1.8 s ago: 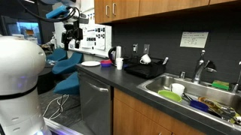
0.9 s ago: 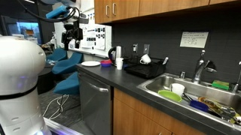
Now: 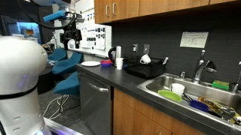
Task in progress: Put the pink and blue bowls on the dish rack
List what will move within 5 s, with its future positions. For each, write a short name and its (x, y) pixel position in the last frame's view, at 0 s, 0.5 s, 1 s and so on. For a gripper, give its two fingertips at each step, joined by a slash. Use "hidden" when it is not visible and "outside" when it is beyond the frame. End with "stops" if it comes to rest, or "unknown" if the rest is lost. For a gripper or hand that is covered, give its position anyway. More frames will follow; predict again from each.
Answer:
gripper: (77, 50)/(67, 51) (76, 52)/(65, 52) (75, 53)/(64, 52) (77, 52)/(66, 52) (80, 52)/(69, 53) (84, 46)/(75, 46) (93, 46)/(84, 47) (97, 53)/(89, 54) (97, 56)/(89, 56) (103, 57)/(95, 58) (106, 58)/(99, 59)

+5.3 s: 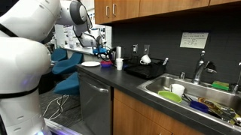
gripper: (106, 58)/(98, 59) (106, 58)/(98, 59) (105, 59)/(98, 59) (101, 62)/(94, 62) (102, 62)/(95, 62) (104, 61)/(97, 62) (103, 61)/(97, 62) (104, 59)/(97, 60) (105, 59)/(98, 60) (105, 61)/(98, 62) (105, 63)/(99, 64)

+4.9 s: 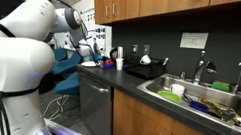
pink bowl: (108, 63) (108, 63) (107, 63) (107, 63) (108, 63) (108, 62) (108, 61) (108, 58) (108, 55) (109, 53) (112, 50)
blue bowl: (108, 65) (108, 65) (107, 66) (107, 66) (107, 65) (108, 64) (108, 63) (108, 60) (109, 58) (109, 56) (112, 53)
gripper: (105, 63)/(98, 64) (104, 64)/(99, 64) (103, 64)/(100, 64) (103, 64)/(102, 64) (103, 64)/(103, 64) (103, 61)/(102, 61) (103, 60)/(102, 60) (103, 59)/(102, 59) (104, 56)/(103, 56) (103, 54)/(103, 54) (106, 51)/(106, 52)

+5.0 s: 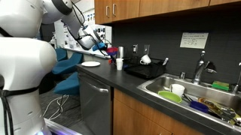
pink bowl: (112, 50) (115, 46) (120, 46) (125, 47) (129, 49) (131, 53) (131, 57) (131, 59) (133, 59) (134, 61) (133, 63)
blue bowl: (112, 53) (116, 49) (120, 49) (125, 50) (129, 52) (131, 55) (131, 60) (130, 62) (132, 63) (133, 64) (132, 66)
gripper: (106, 51)/(106, 52) (110, 47)/(109, 47) (115, 47)/(114, 47) (120, 47)/(119, 47) (124, 47)/(124, 47) (128, 50)/(127, 50) (128, 54)/(128, 54) (127, 57)/(127, 57) (129, 57)/(129, 57) (131, 58)/(130, 57) (132, 57)/(128, 56)

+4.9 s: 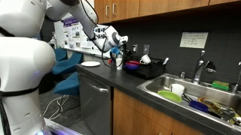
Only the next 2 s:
gripper: (132, 57)/(129, 56) (125, 52)/(120, 50) (115, 49)/(109, 47) (119, 43)/(112, 46) (111, 50)/(103, 53)

